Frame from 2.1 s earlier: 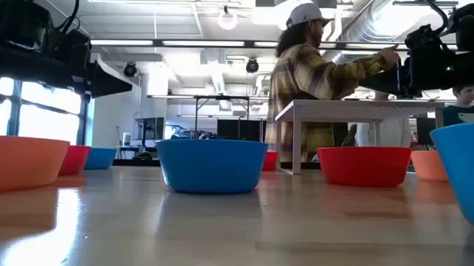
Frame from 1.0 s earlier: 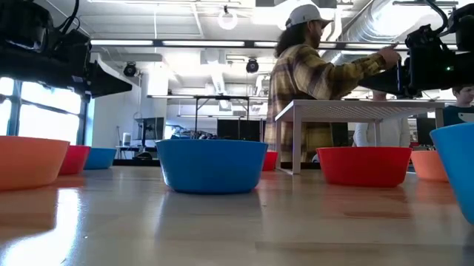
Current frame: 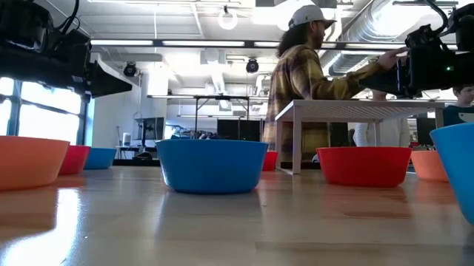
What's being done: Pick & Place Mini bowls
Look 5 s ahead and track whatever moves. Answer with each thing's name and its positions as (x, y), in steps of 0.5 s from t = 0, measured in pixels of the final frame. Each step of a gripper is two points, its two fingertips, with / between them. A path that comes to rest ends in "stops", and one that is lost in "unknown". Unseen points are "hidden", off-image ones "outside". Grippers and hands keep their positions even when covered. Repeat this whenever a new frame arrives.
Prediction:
red mini bowl: (364, 166) (364, 166) (364, 166) (364, 166) (364, 166) (364, 166) (364, 166) (358, 151) (347, 122) (345, 108) (343, 95)
robot's left gripper: (131, 90)/(131, 90) (131, 90)/(131, 90) (131, 90)/(131, 90) (131, 90)/(131, 90) (132, 96)/(132, 96) (131, 106)/(131, 106) (131, 106)/(131, 106) (133, 97)/(133, 97) (137, 90)/(137, 90) (137, 89)/(137, 89) (138, 85)/(138, 85)
robot's right gripper: (359, 84)/(359, 84) (361, 55)/(361, 55) (366, 9)/(366, 9) (326, 29)/(326, 29) (317, 76)/(317, 79) (381, 127)/(391, 127) (375, 161)/(384, 165) (373, 162)/(374, 162) (340, 98)/(341, 98) (345, 57)/(345, 57) (356, 84)/(356, 84)

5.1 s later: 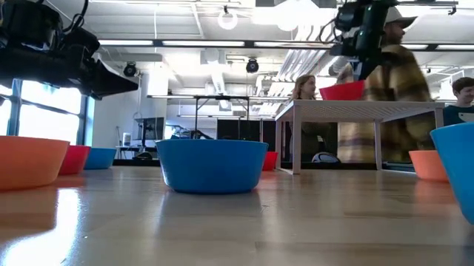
red mini bowl: (343, 92) (348, 96) (353, 99) (358, 102) stops
robot's left gripper: (138, 86)/(138, 86) (138, 86)/(138, 86) (138, 85)/(138, 85) (138, 85)/(138, 85) (138, 85)/(138, 85) (134, 100)/(134, 100) (135, 99)/(135, 99) (152, 115)/(152, 115) (164, 131)/(171, 130) (163, 154)/(168, 152) (166, 147)/(166, 147)
robot's right gripper: (355, 89)/(355, 89) (360, 97)/(361, 97) (374, 102)/(375, 102) (374, 102)/(376, 101) (371, 100)/(375, 98) (340, 72)/(341, 72) (315, 62)/(315, 62) (312, 60)/(312, 60) stops

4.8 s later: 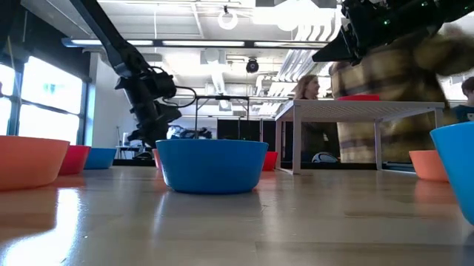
orange mini bowl: (176, 159) (185, 127) (198, 112) (211, 100) (219, 104) (220, 105) (226, 98) (227, 99) (230, 92) (238, 92) (266, 68)
robot's left gripper: (164, 154)/(165, 153) (174, 120)/(175, 120) (190, 108)/(191, 108) (202, 100)/(202, 100) (206, 106)/(207, 106) (208, 112)/(208, 112) (214, 106)/(214, 106) (215, 105)/(215, 105) (218, 92)/(220, 89) (214, 60)/(216, 53) (186, 62)/(186, 62)
robot's right gripper: (311, 59)/(311, 59) (312, 61)/(312, 61) (319, 64)/(319, 65) (324, 54)/(324, 56) (320, 56)/(319, 60) (293, 63)/(287, 60) (263, 85)/(252, 77) (256, 94)/(250, 90) (255, 93)/(254, 93) (257, 93)/(257, 93) (269, 57)/(269, 57)

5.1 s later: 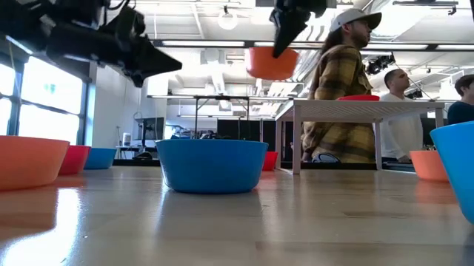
orange mini bowl: (271, 63) (308, 95) (309, 102) stops
blue mini bowl: (212, 166) (212, 166) (212, 166) (212, 166) (212, 166) (212, 166) (212, 166) (212, 166) (217, 166) (264, 161) (331, 162)
robot's left gripper: (181, 66)/(181, 65) (177, 70)/(177, 70) (177, 70)/(177, 70) (177, 70)/(177, 70) (177, 70)/(177, 70) (177, 70)/(177, 70) (177, 70)/(177, 70) (176, 72)/(176, 72) stops
robot's right gripper: (276, 59)/(276, 59) (303, 94)/(303, 94) (304, 101)/(304, 101) (304, 101)/(304, 101) (304, 101)/(305, 101) (292, 75)/(292, 76) (284, 59)/(284, 59) (256, 103)/(259, 106) (244, 154)/(252, 160) (270, 150)/(271, 150) (352, 152)/(352, 152)

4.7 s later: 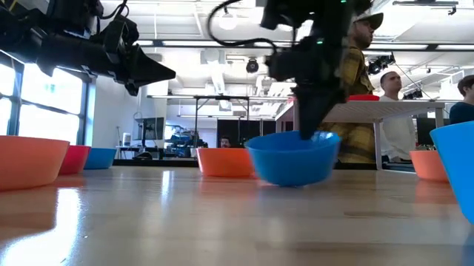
blue mini bowl: (293, 158) (356, 165) (361, 165) (367, 165) (372, 166) (377, 166) (368, 133) (358, 100) (349, 66) (350, 83) (351, 90)
robot's right gripper: (306, 140)/(306, 140) (374, 157)/(375, 157) (367, 126)/(372, 128) (364, 131)/(361, 132) (369, 170)/(368, 165) (379, 177)/(378, 177) (345, 127)/(344, 127) (327, 45)/(326, 45) (349, 68)/(349, 68) (353, 90)/(353, 90) (352, 94)/(352, 94)

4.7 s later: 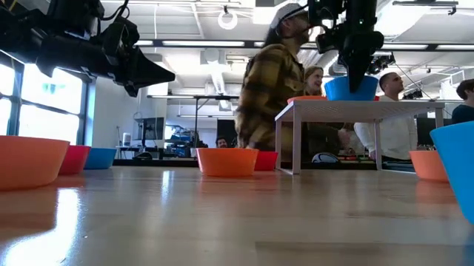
robot's left gripper: (175, 76)/(175, 76) (175, 76)/(175, 76) (175, 76)/(175, 76) (175, 75)/(175, 75) (175, 75)/(175, 75) (175, 75)/(175, 75) (175, 75)/(175, 75) (175, 76)/(175, 76) (175, 77)/(175, 77) (170, 94)/(170, 94) (130, 110)/(130, 108)
robot's right gripper: (352, 94)/(352, 94) (351, 94)/(351, 94) (350, 94)/(350, 94) (350, 94)/(350, 94) (349, 94)/(349, 94) (348, 101)/(347, 101) (351, 95)/(351, 95) (335, 72)/(335, 73) (314, 54)/(314, 54) (315, 59)/(315, 59) (315, 59)/(315, 59)

